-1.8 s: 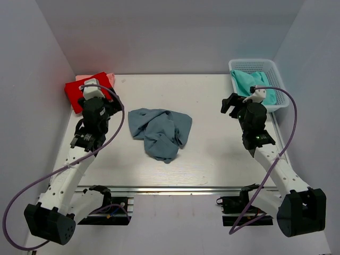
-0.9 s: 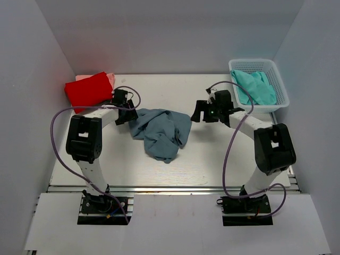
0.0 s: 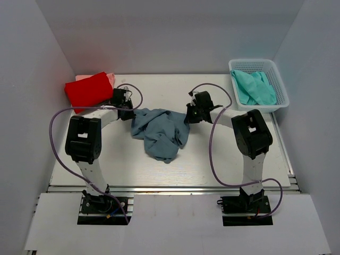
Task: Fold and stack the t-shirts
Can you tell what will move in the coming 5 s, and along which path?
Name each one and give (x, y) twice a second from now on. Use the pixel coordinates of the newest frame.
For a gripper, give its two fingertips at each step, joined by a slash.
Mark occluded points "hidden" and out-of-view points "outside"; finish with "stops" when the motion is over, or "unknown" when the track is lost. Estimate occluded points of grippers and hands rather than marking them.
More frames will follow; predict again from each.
blue-gray t-shirt: (161, 131) (167, 110) (164, 86) (179, 91) (177, 104) (177, 127) (177, 135) (177, 136) (174, 137) (171, 139) (171, 139)
robot's left gripper: (135, 117)/(135, 117) (129, 89)/(129, 89) (95, 59)/(95, 59) (61, 53)/(61, 53) (81, 43)/(81, 43) (113, 114)/(128, 108) (126, 94)/(141, 90) (127, 116)/(142, 113) (128, 151)/(142, 145) (137, 131)/(152, 128) (162, 106)/(176, 106)
robot's right gripper: (185, 121)/(185, 121) (201, 84)/(201, 84) (231, 47)/(231, 47) (275, 38)/(275, 38) (250, 21)/(250, 21) (183, 89)/(196, 85) (186, 100)/(199, 98) (190, 131)/(204, 132) (188, 118)/(202, 118) (191, 113)/(205, 112) (193, 132)/(207, 132)

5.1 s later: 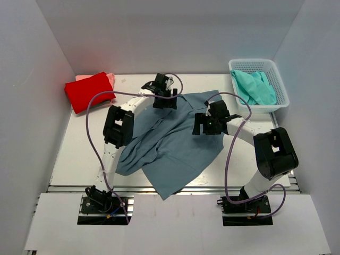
blue-gray t-shirt: (171, 139) (171, 139) (171, 139) (170, 138) (167, 135) (167, 134) (167, 134) (170, 134) (178, 136) (183, 137) (183, 137)
robot's left gripper: (163, 108)/(176, 108) (168, 109)/(176, 110) (171, 111)/(171, 111) (167, 103)/(167, 103) (126, 93)/(127, 93) (116, 86)/(119, 87) (125, 80)/(139, 82) (136, 114)/(150, 114) (126, 128)/(141, 127) (124, 138)/(134, 138) (131, 142)/(139, 142)
robot's right gripper: (193, 133)/(207, 133) (195, 134)/(209, 134) (196, 133)/(210, 134) (199, 133)/(213, 134) (204, 135)/(219, 136) (209, 132)/(224, 133) (200, 132)/(214, 133) (207, 135)/(220, 140) (224, 131)/(238, 137) (213, 126)/(228, 129) (211, 128)/(225, 131)

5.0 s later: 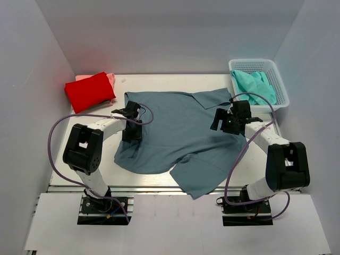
robot's left gripper: (131, 142)/(139, 142) (135, 142)/(141, 141) (132, 146)/(133, 146) (122, 147)/(122, 147) (109, 133)/(125, 129) (126, 113)/(142, 111) (129, 118)/(144, 118) (130, 117)/(145, 117) (131, 113)/(146, 113) (130, 112)/(145, 112) (129, 110)/(144, 109)
robot's right gripper: (211, 127)/(225, 131) (211, 128)/(225, 131) (210, 131)/(223, 134) (211, 131)/(224, 134) (208, 128)/(222, 130) (205, 104)/(219, 108) (210, 101)/(224, 106) (213, 96)/(213, 96) (208, 74)/(210, 75) (200, 80)/(213, 82) (203, 96)/(216, 99)

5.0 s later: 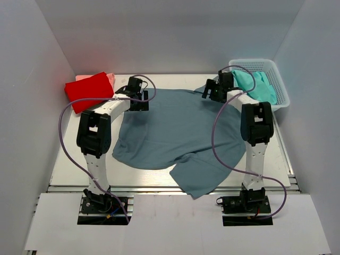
blue-gray t-shirt: (182, 134) (182, 133) (183, 129) (183, 129) (183, 129) (183, 124) (182, 116) stops
robot's left gripper: (129, 110)/(144, 110) (129, 118)/(144, 118) (129, 118)/(144, 118) (128, 117)/(144, 117) (128, 104)/(143, 103) (126, 98)/(140, 97) (130, 88)/(143, 87) (129, 85)/(143, 83) (119, 136)/(129, 133) (116, 140)/(123, 137) (119, 140)/(119, 140)
robot's right gripper: (203, 96)/(216, 100) (199, 90)/(211, 93) (188, 69)/(197, 73) (187, 63)/(200, 64) (203, 100)/(217, 102) (208, 116)/(222, 120) (206, 99)/(220, 102) (197, 97)/(212, 97) (206, 116)/(220, 119) (207, 121)/(222, 124) (208, 124)/(222, 127)

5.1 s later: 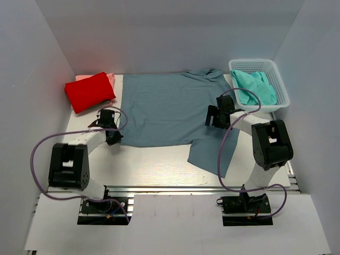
blue-gray t-shirt: (182, 115) (179, 119) (179, 119) (179, 119) (179, 119) (179, 118) (178, 113) (178, 108) (178, 105) (178, 102) (178, 101)
robot's left gripper: (119, 141)/(119, 141) (111, 152)/(117, 148) (105, 156)/(117, 147) (116, 153)/(116, 153) (118, 151)/(118, 151) (118, 151)/(118, 151) (122, 144)/(122, 144) (119, 129)/(119, 129) (118, 118)/(118, 118) (115, 113)/(115, 113) (115, 111)/(115, 111)
robot's right gripper: (208, 124)/(222, 127) (207, 125)/(222, 127) (210, 118)/(225, 120) (218, 153)/(233, 160) (212, 175)/(226, 181) (216, 172)/(216, 172) (213, 137)/(213, 137) (215, 112)/(215, 112) (215, 95)/(215, 95) (219, 87)/(219, 87) (218, 87)/(218, 87)

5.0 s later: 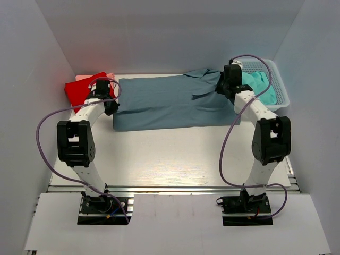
blue-gray t-shirt: (178, 101) (178, 101) (178, 101) (178, 111) (178, 124) (178, 130) stops
robot's left gripper: (115, 111)/(115, 111) (107, 118)/(119, 109) (123, 110)/(135, 103) (127, 124)/(139, 118) (119, 148)/(133, 140) (109, 112)/(122, 105) (110, 110)/(121, 105) (111, 106)/(119, 103) (120, 105)/(120, 105) stops
robot's right gripper: (219, 88)/(219, 88) (206, 81)/(219, 85) (206, 94)/(220, 98) (206, 115)/(218, 121) (207, 140)/(220, 145) (200, 99)/(213, 103) (199, 86)/(212, 90) (199, 90)/(212, 94) (202, 85)/(215, 90) (201, 82)/(213, 87) (201, 84)/(211, 87)

